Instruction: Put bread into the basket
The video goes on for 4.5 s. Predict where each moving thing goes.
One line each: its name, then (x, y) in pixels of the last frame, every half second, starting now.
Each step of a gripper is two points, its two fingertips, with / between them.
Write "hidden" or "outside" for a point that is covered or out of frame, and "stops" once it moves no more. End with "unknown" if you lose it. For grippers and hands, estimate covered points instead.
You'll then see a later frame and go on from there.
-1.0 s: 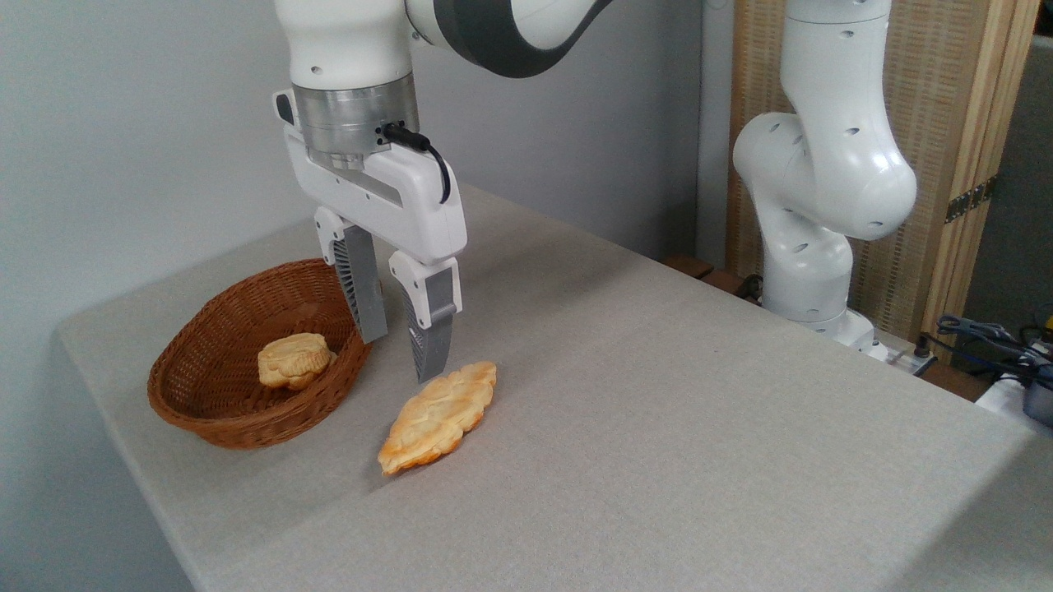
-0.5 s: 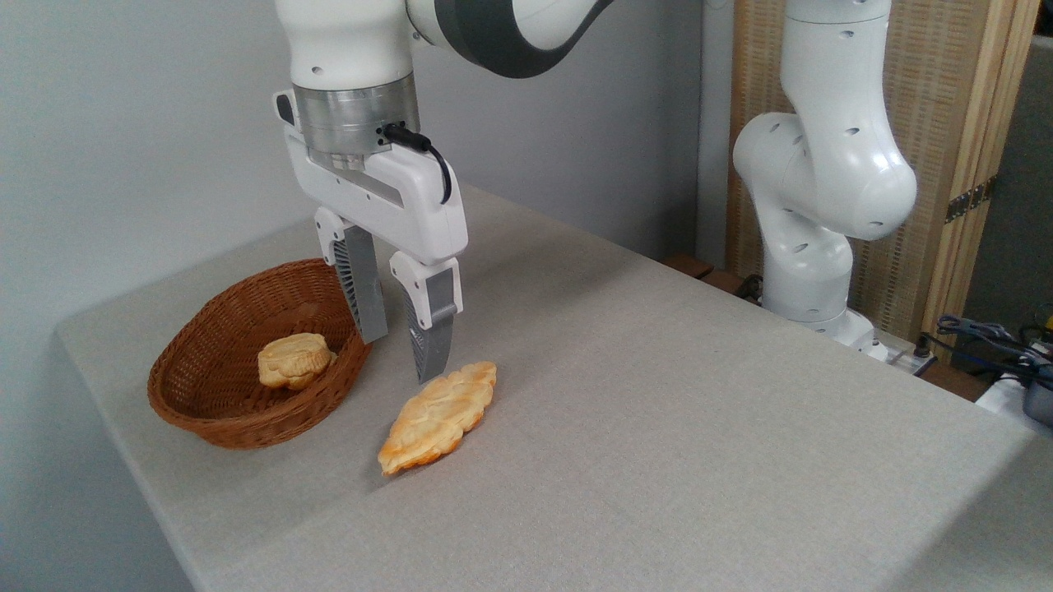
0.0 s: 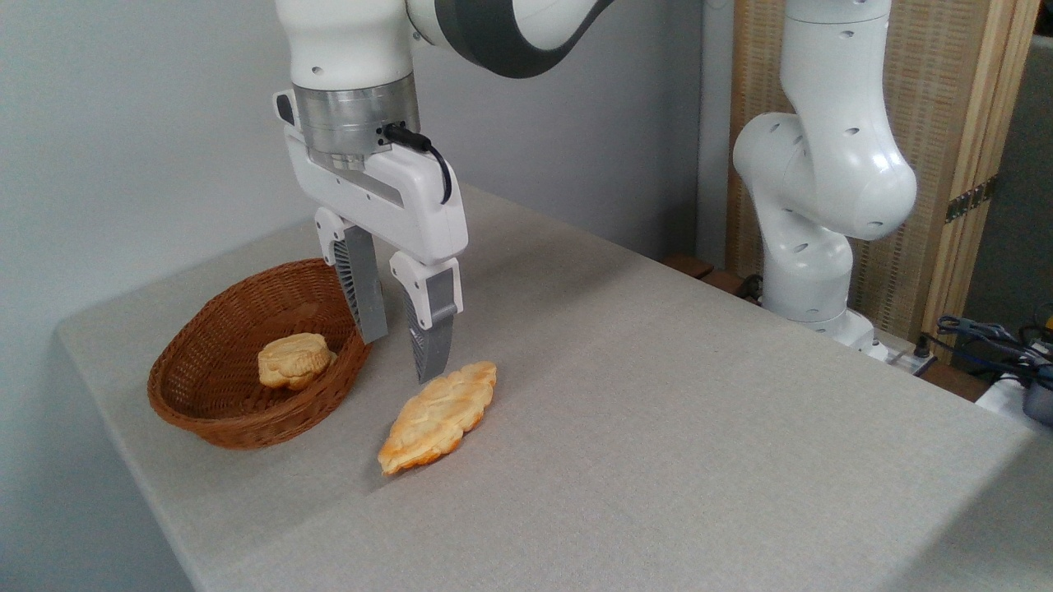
long leaf-shaped golden bread: (438, 418) (438, 418) (438, 418) (438, 418) (437, 419) (436, 421) (408, 409) (332, 326) (306, 312) (297, 321)
robot gripper: (370, 342)/(424, 381) (370, 340)/(424, 380) (383, 361)/(437, 398) (396, 381)/(450, 417) (405, 396)/(457, 428) (410, 402)/(455, 430) (384, 388)/(425, 415) (310, 307)/(349, 327) (274, 291)/(326, 308) (251, 295)/(318, 310)

